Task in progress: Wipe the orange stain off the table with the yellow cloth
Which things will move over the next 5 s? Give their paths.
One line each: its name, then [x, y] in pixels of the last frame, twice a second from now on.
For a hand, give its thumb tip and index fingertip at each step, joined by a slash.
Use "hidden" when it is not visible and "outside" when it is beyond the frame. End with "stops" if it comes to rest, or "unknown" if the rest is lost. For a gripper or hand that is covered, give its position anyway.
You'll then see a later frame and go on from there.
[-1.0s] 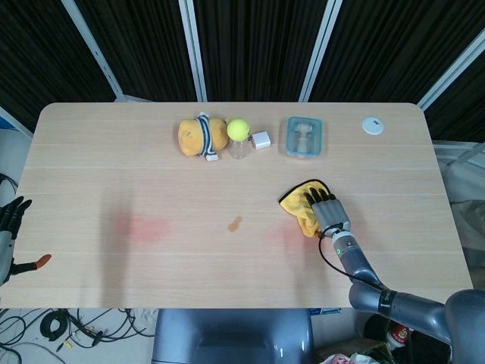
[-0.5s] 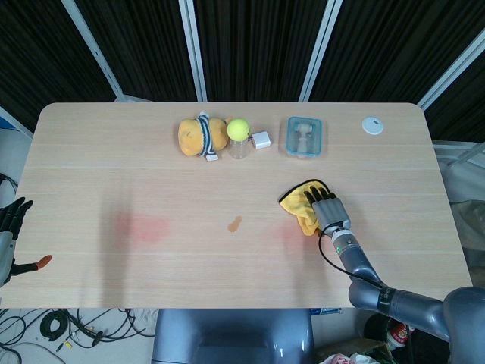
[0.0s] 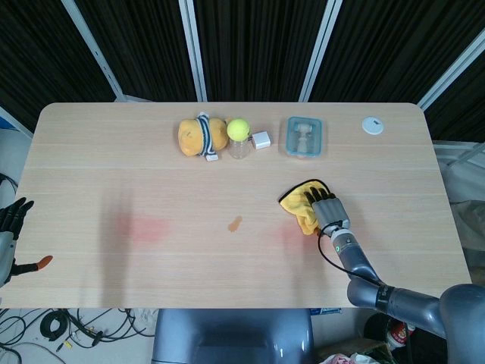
yellow cloth with black trim: [309, 207] [309, 209] [296, 212] [251, 224] [233, 230] [240, 225] [254, 216] [239, 229] [226, 240] [252, 224] [288, 211]
right robot hand: [316, 231]/[305, 193] [312, 218]/[307, 199] [297, 217]/[292, 199] [253, 230]/[247, 213] [236, 237]/[229, 219] [243, 232]/[238, 214] [256, 224]/[251, 205] [241, 238]/[234, 220] [231, 249]/[222, 231] [257, 232]/[249, 213] [292, 217]/[286, 197]

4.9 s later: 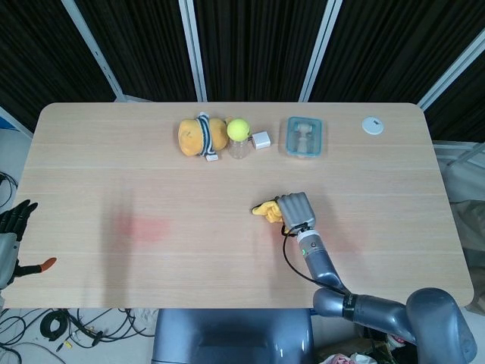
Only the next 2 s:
yellow cloth with black trim: [278, 212] [327, 206] [333, 217] stops
right robot hand: [282, 218]/[276, 199] [331, 212]/[328, 190] [341, 223]/[336, 180] [386, 243]/[391, 196] [422, 259]/[434, 209]

